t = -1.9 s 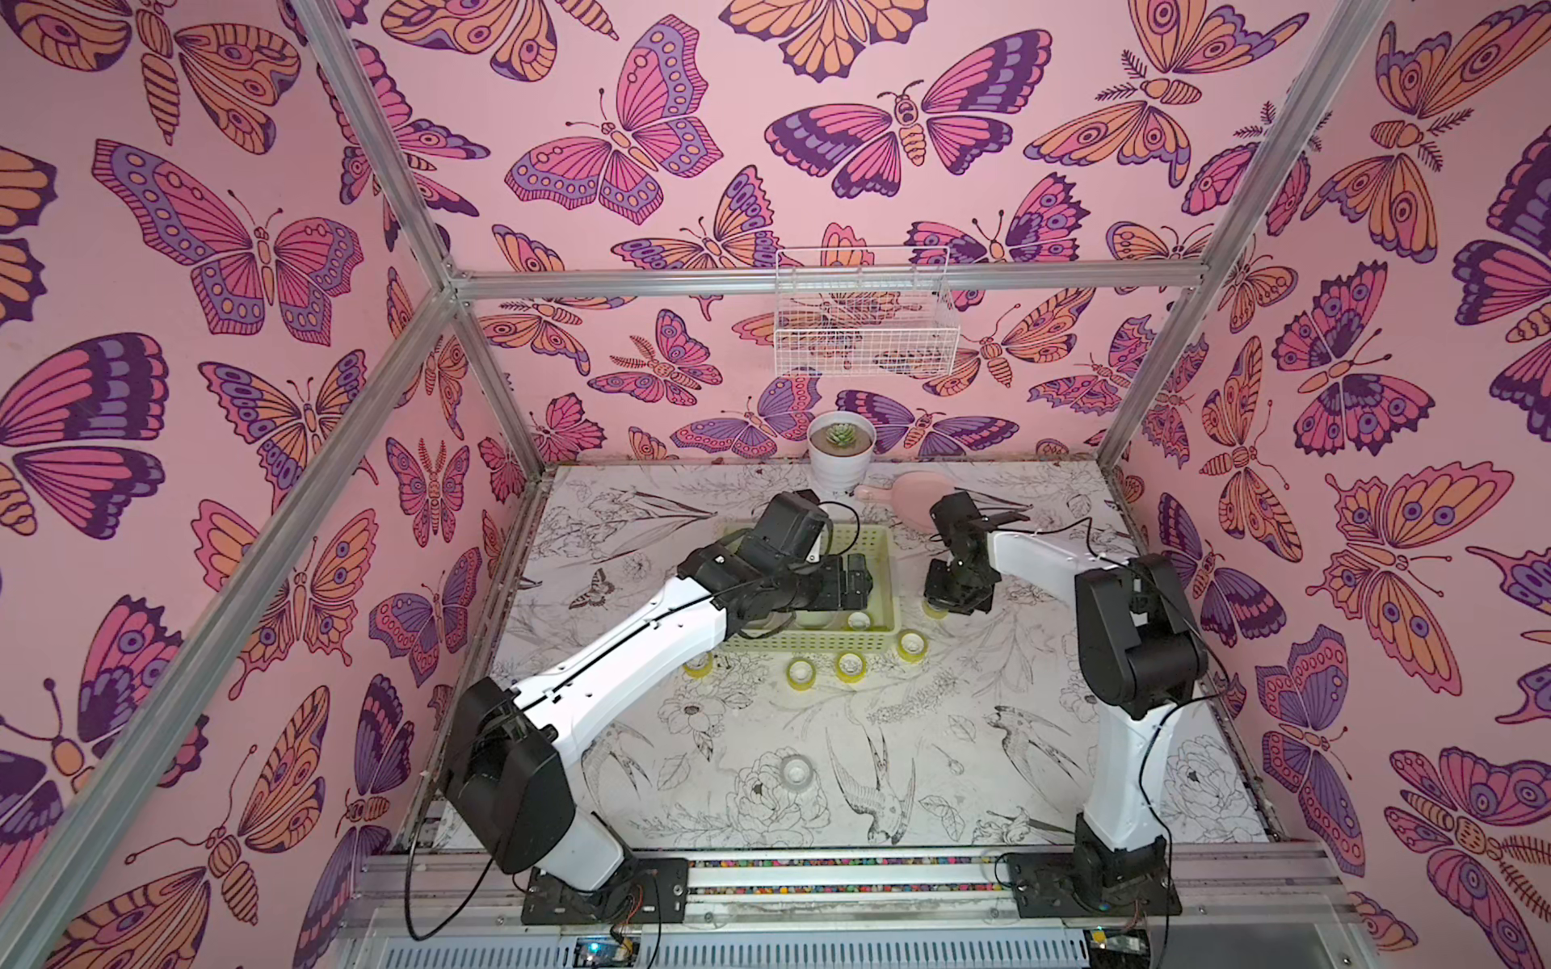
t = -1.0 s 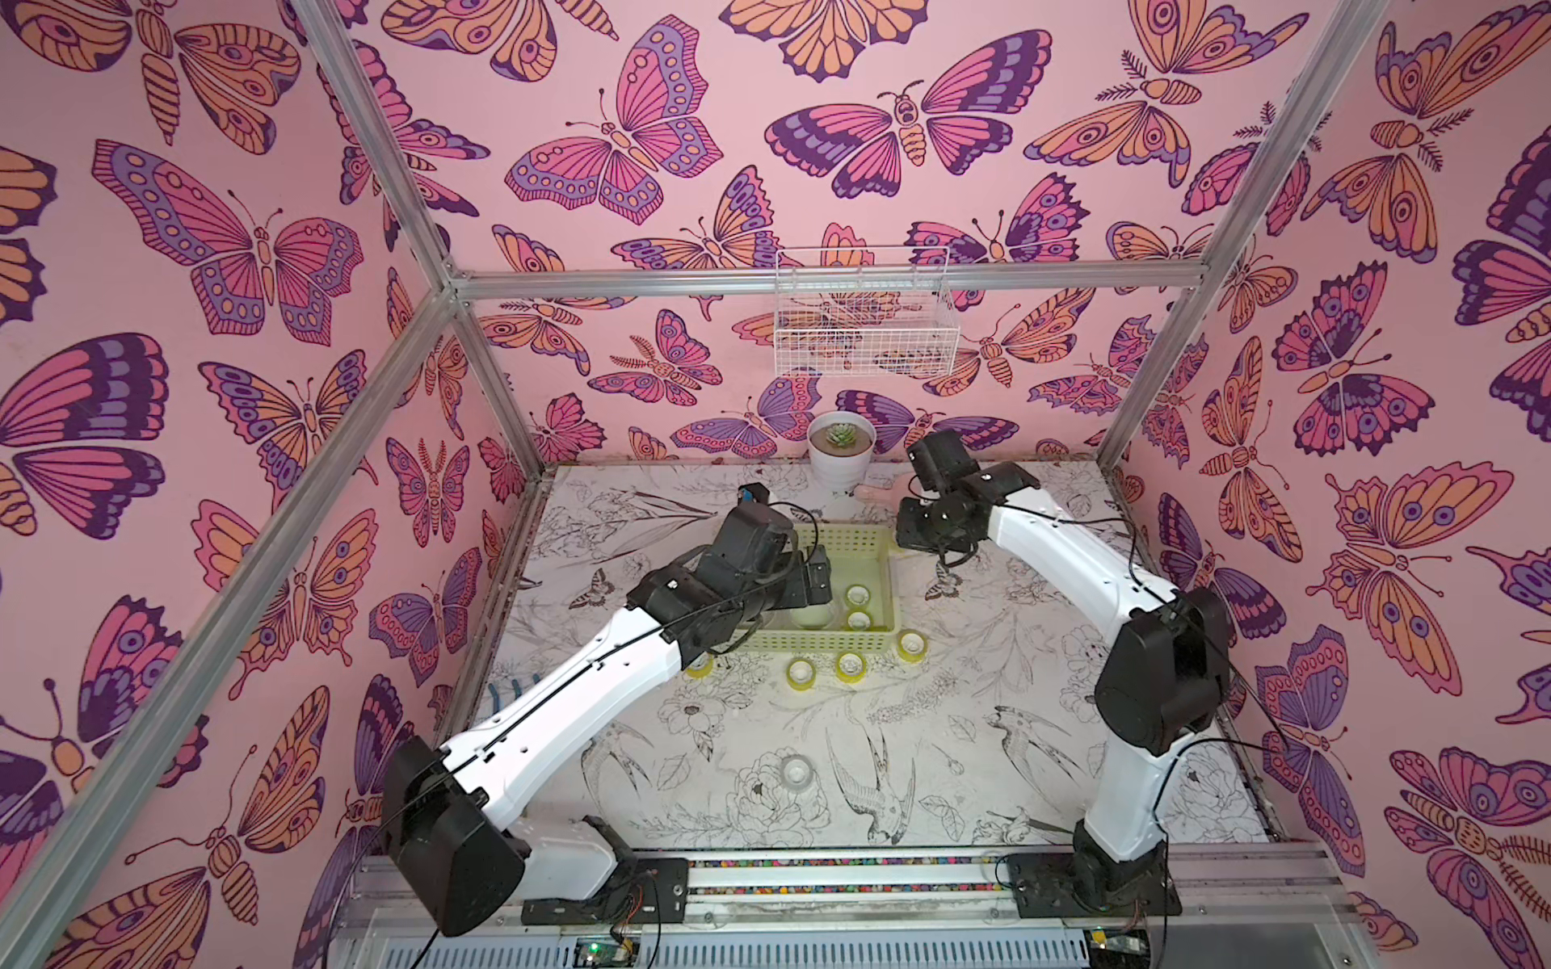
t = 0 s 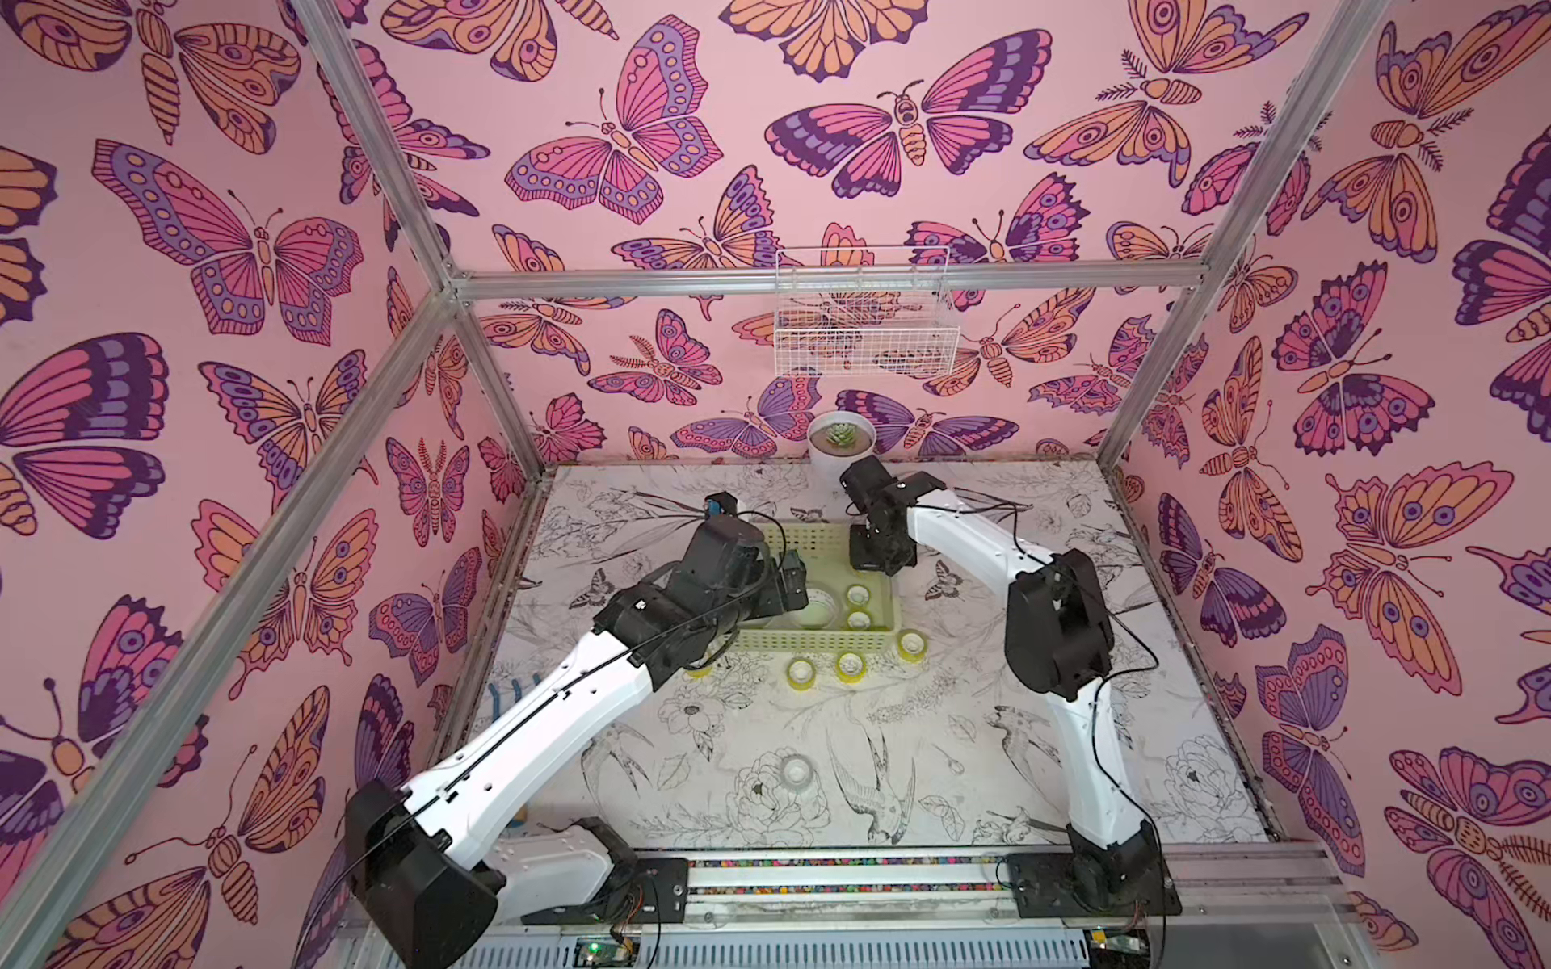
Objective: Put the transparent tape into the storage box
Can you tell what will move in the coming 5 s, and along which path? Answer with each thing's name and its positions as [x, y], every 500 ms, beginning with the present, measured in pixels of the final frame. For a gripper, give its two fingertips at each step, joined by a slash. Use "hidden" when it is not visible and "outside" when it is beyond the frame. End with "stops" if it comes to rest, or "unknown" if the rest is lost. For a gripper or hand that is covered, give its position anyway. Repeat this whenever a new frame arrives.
robot's left gripper: [738, 581]/[803, 568] [736, 585]/[801, 572] [736, 585]/[801, 572] [737, 586]/[802, 573] [742, 589]/[807, 580] [760, 620]/[821, 617] [774, 647]/[837, 641] stops
robot's right gripper: [870, 565]/[875, 565] [866, 571]/[871, 571] [859, 569]/[876, 571] [856, 525]/[891, 530] [877, 555]/[938, 567] [909, 609]/[971, 625] [926, 642]/[962, 648] [915, 654]/[939, 658] [911, 638]/[932, 641] [915, 648]/[931, 650] [932, 640]/[939, 640]

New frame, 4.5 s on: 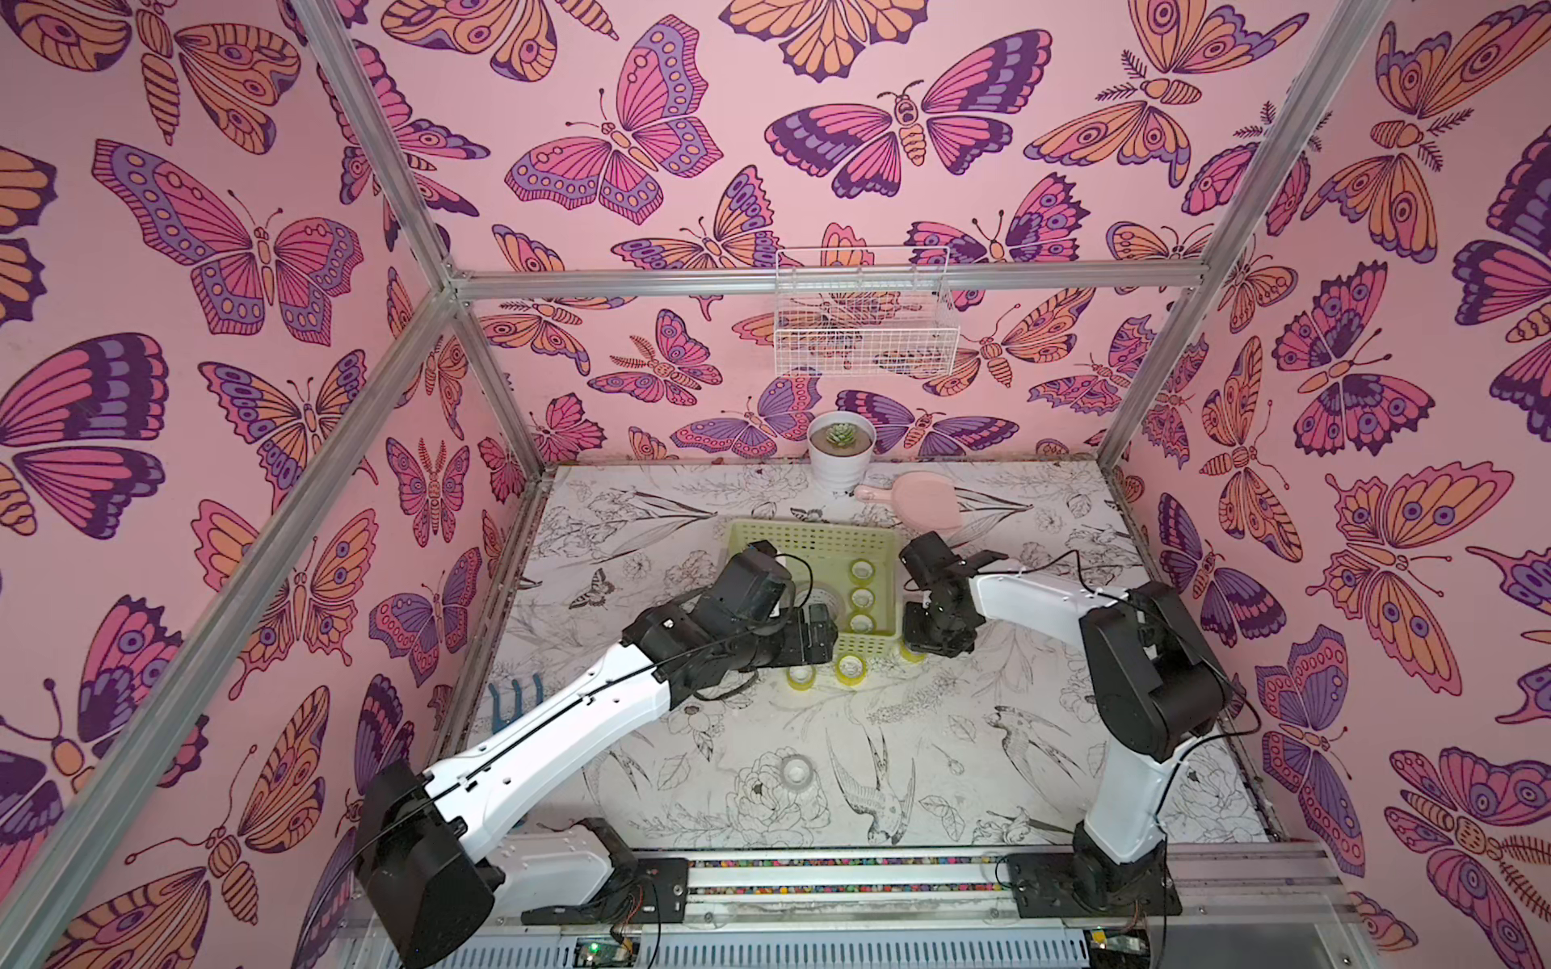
small yellowish tape roll: [911, 649] hidden hidden hidden hidden [843, 577] [843, 579] [843, 579] [843, 579] [843, 579] hidden
robot's left gripper: [772, 639]/[836, 632] [771, 642]/[834, 635] [765, 639]/[828, 632] [754, 638]/[818, 629] [738, 643]/[804, 633] [734, 647]/[799, 638] [734, 647]/[799, 638] [733, 648]/[798, 639] [732, 648]/[798, 639] [726, 648]/[792, 638] [690, 657]/[756, 642]
robot's right gripper: [915, 648]/[931, 650] [932, 640]/[939, 640] [912, 555]/[919, 556] [849, 552]/[855, 552] [833, 568]/[839, 568] [846, 574]/[852, 573] [850, 578]/[858, 578] [848, 574]/[861, 575] [841, 557]/[889, 561] [852, 563]/[910, 567] [820, 604]/[878, 596]

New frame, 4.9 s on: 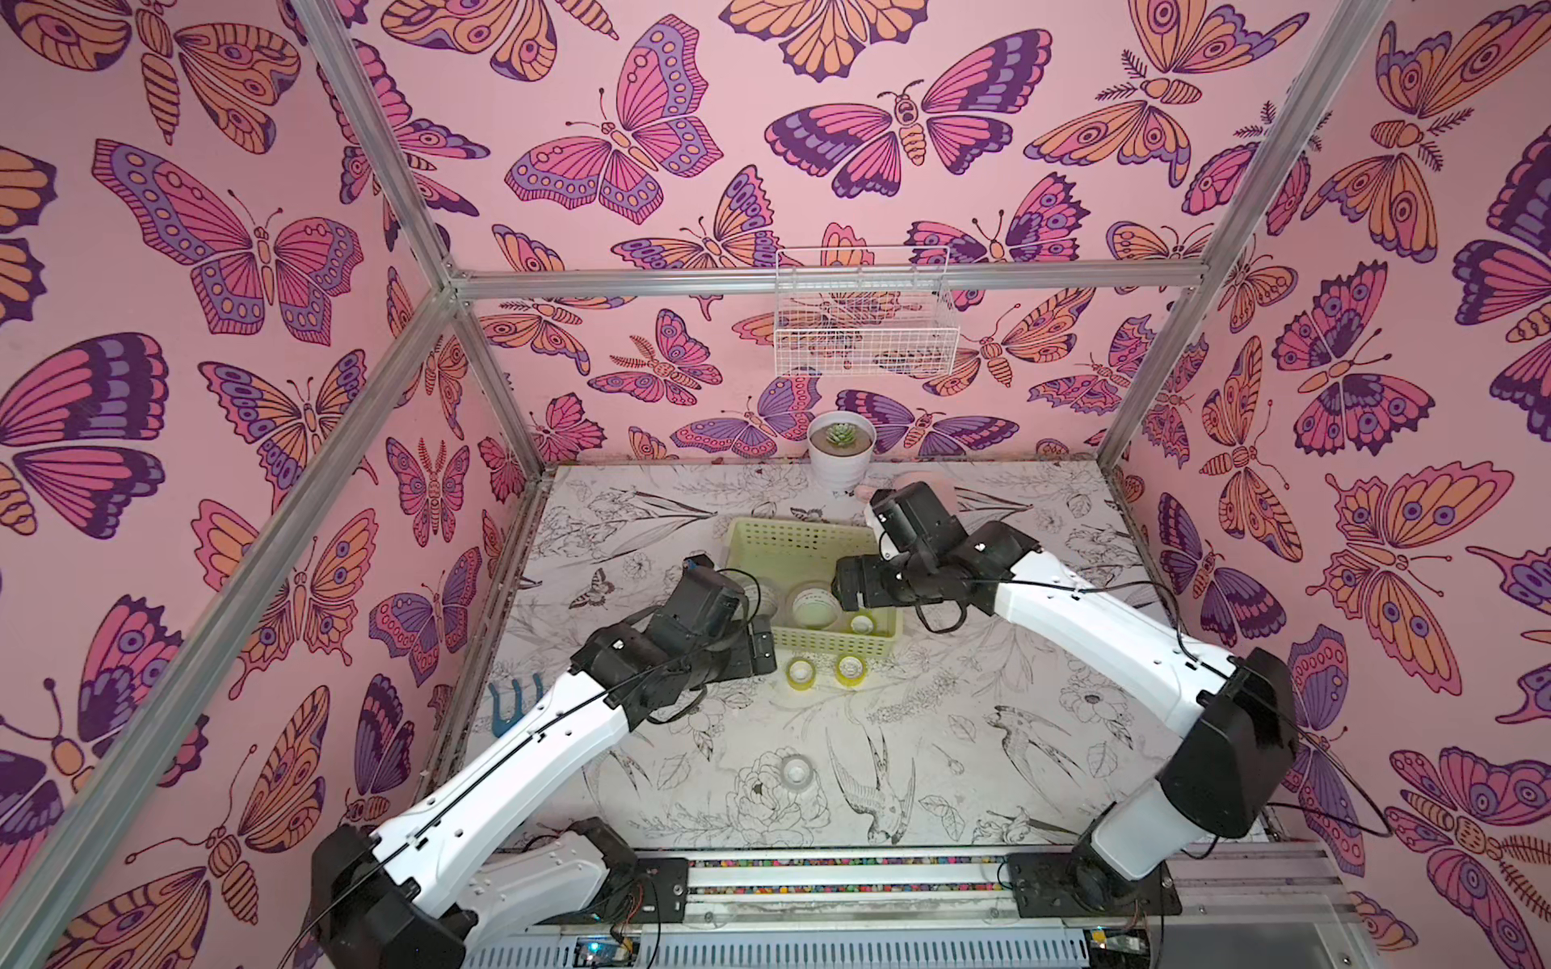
robot's left gripper: [704, 652]/[771, 640] [647, 675]/[702, 650] [656, 686]/[685, 670] [665, 679]/[692, 664] [670, 668]/[698, 654] [672, 663]/[700, 649] [675, 668]/[699, 656] [679, 663]/[686, 660] [690, 583]/[697, 580] [772, 548]/[779, 546] [801, 552]/[808, 551]
robot's right gripper: [832, 590]/[891, 586] [780, 633]/[839, 618] [770, 631]/[825, 607] [779, 629]/[833, 604] [782, 626]/[836, 601] [785, 623]/[839, 600] [787, 622]/[841, 599] [788, 622]/[843, 598] [821, 610]/[879, 591] [856, 605]/[916, 591] [881, 601]/[942, 591]

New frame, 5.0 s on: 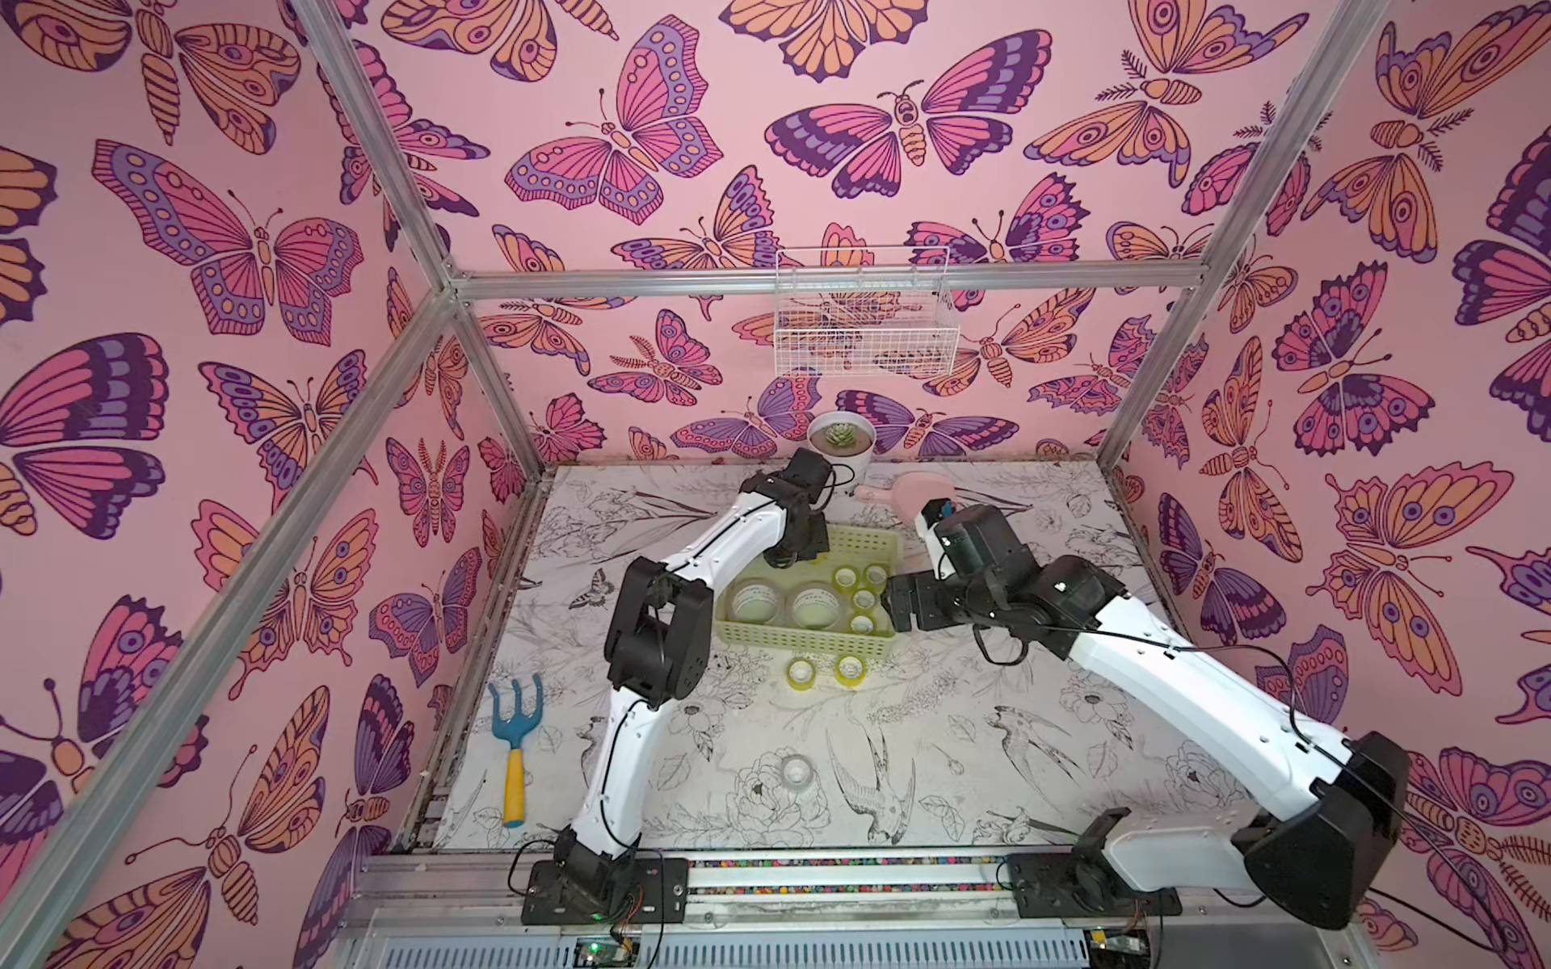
robot's left gripper: [802, 554]/[809, 553] [810, 567]/[816, 566] [806, 568]/[824, 565] [797, 540]/[826, 535] [761, 586]/[817, 577] [731, 668]/[795, 654] [745, 685]/[801, 670] [761, 687]/[802, 676] [772, 684]/[802, 677] [780, 683]/[789, 681] [774, 662]/[784, 659]
robot's right gripper: [882, 600]/[943, 590] [893, 595]/[955, 588] [893, 599]/[954, 593] [882, 598]/[941, 591] [866, 595]/[921, 590] [841, 612]/[895, 604] [839, 616]/[893, 608] [848, 630]/[902, 621] stops

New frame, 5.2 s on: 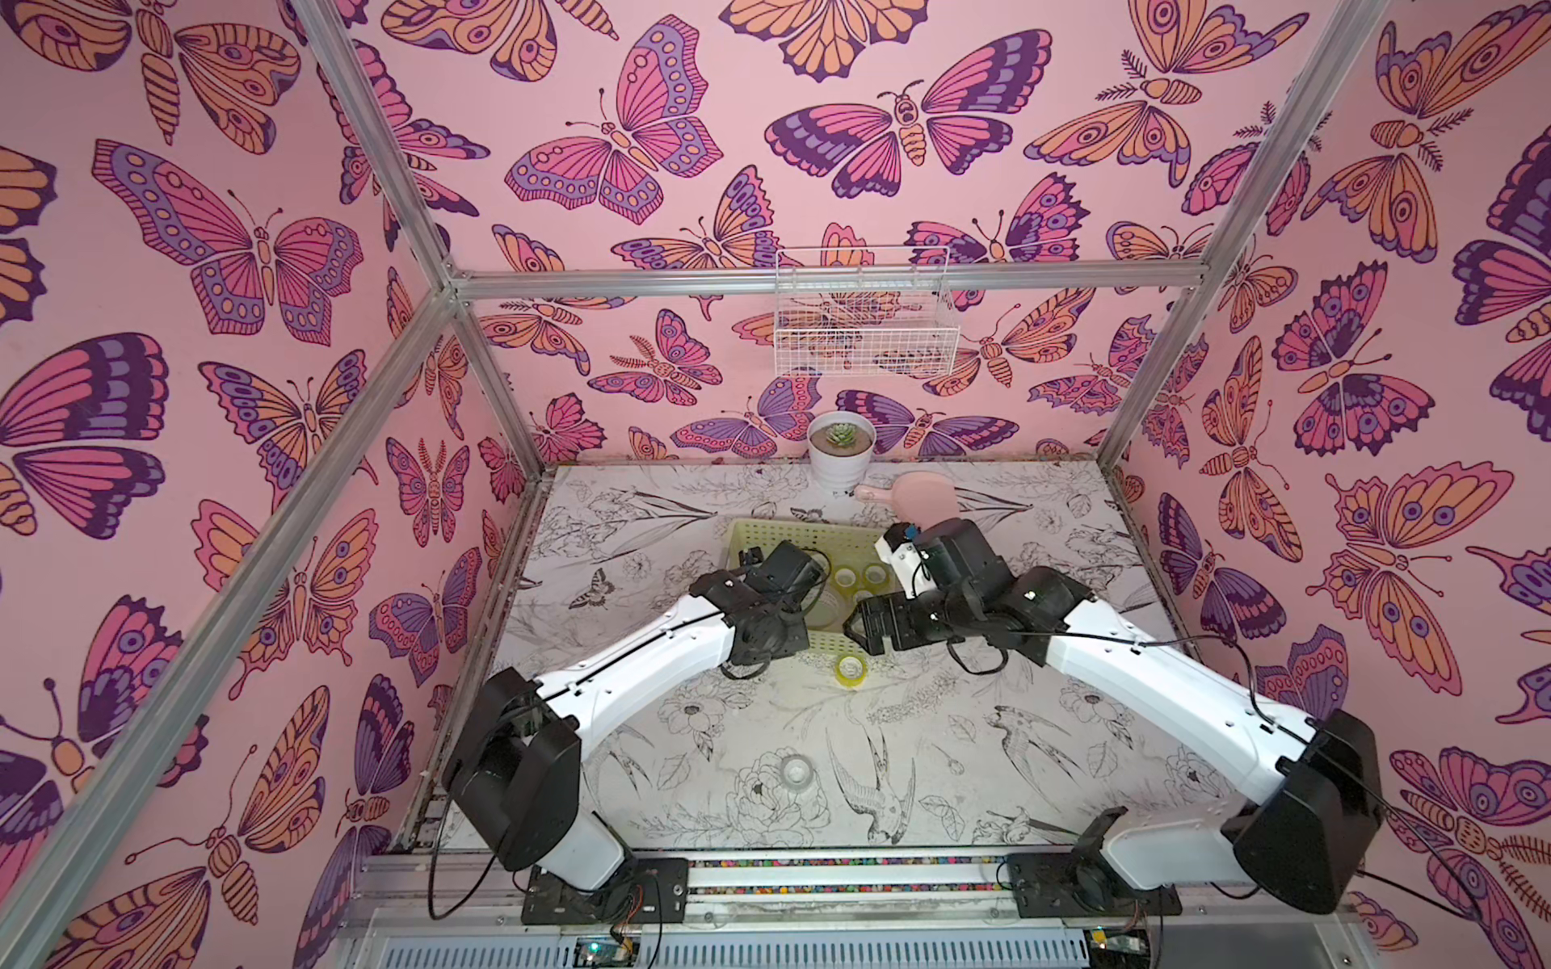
robot's left gripper: [772, 641]/[782, 639] [771, 578]/[780, 576] [778, 562]/[786, 560] [782, 564]/[791, 562] [782, 565]/[790, 563] [779, 567]/[786, 566] [781, 572]/[801, 568] [764, 557]/[804, 548] [755, 606]/[817, 597] [764, 657]/[829, 651] [798, 679]/[850, 670]
robot's right gripper: [844, 630]/[897, 619] [845, 609]/[898, 598] [858, 595]/[912, 585] [865, 594]/[921, 586] [872, 592]/[928, 585] [871, 592]/[927, 585] [871, 593]/[926, 586] [864, 598]/[917, 590] [859, 613]/[909, 605] [882, 664]/[933, 659] [901, 675]/[954, 672]

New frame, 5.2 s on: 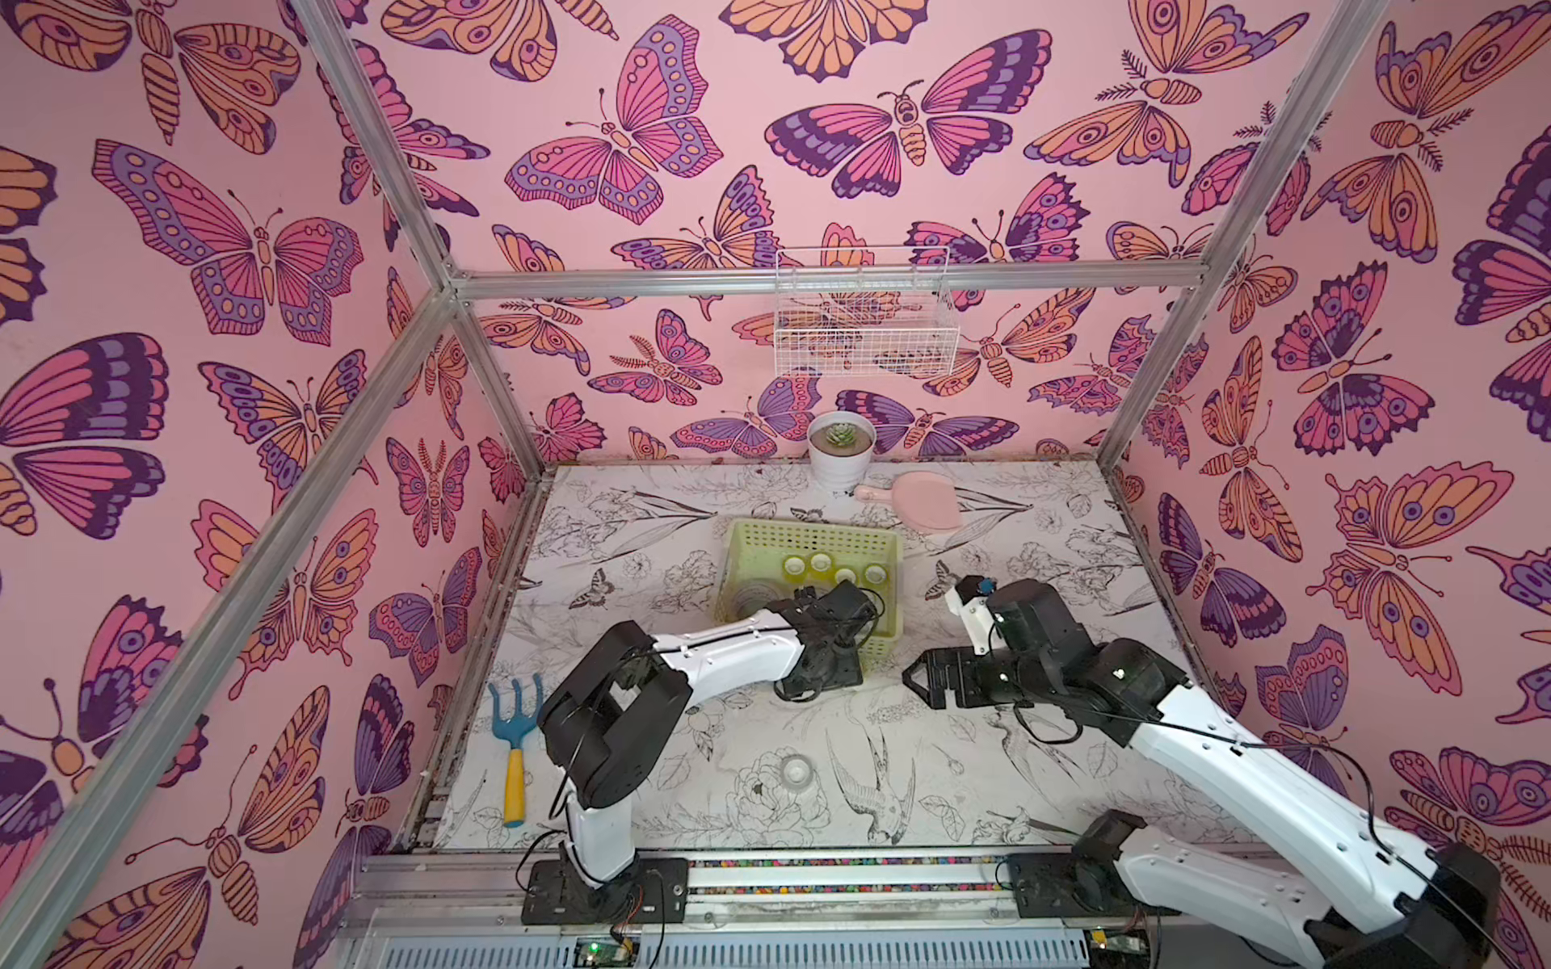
robot's left gripper: [806, 681]/[849, 673] [815, 679]/[851, 672] [819, 676]/[853, 670] [824, 677]/[840, 677] [815, 690]/[823, 690] [788, 627]/[797, 625] [750, 569]/[758, 567] [746, 562]/[754, 560] [752, 567]/[759, 566] [762, 563]/[770, 561] [777, 570]/[786, 568]
robot's right gripper: [903, 678]/[957, 675] [903, 679]/[957, 675] [902, 680]/[956, 675] [902, 679]/[955, 674] [899, 676]/[954, 672] [875, 644]/[927, 640] [848, 610]/[899, 604] [838, 604]/[888, 596] stops

